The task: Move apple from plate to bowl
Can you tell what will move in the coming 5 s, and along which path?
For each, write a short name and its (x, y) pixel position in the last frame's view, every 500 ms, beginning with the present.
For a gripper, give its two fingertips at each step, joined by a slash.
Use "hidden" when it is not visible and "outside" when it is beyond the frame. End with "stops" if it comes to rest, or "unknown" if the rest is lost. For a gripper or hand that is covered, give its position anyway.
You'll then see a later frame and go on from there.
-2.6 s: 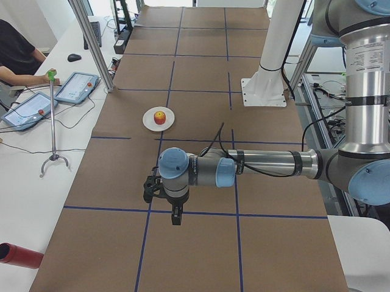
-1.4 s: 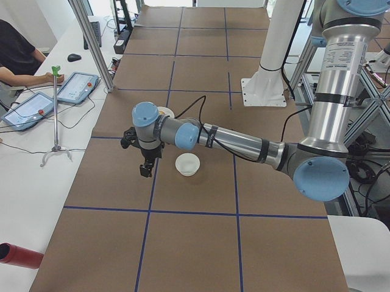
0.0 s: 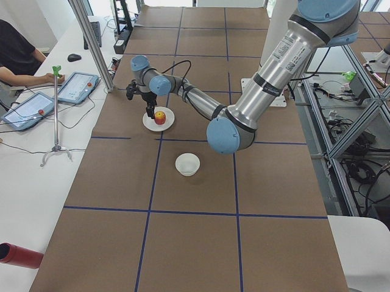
red-yellow apple: (160, 117) (160, 117) (160, 117) (160, 117) (160, 117) (161, 115) (162, 112) (171, 126) (178, 141) (181, 151) (186, 159)
robot's left gripper: (154, 119)/(156, 107) (159, 119)/(159, 107) (160, 121)/(161, 110) (160, 123)/(160, 112) (160, 124)/(161, 113) (155, 118)/(156, 109) (160, 116)/(161, 107) (172, 133)/(173, 123) (177, 151)/(179, 140) (180, 165)/(181, 154) (185, 168)/(186, 157)

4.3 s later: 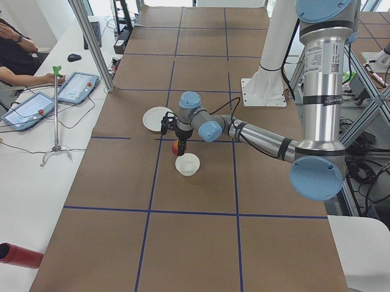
red-yellow apple: (179, 147) (184, 156) (189, 162) (193, 162) (191, 163) (190, 164) (190, 165) (190, 165) (190, 165) hidden hidden
robot's left gripper: (179, 159)/(181, 148) (182, 167)/(183, 156) (189, 169)/(191, 158) (193, 169)/(194, 158) (192, 170)/(194, 155) (191, 164)/(193, 150) (178, 161)/(183, 147) (157, 166)/(165, 151) (160, 193)/(166, 174) (170, 208)/(173, 186) (174, 213)/(179, 192)

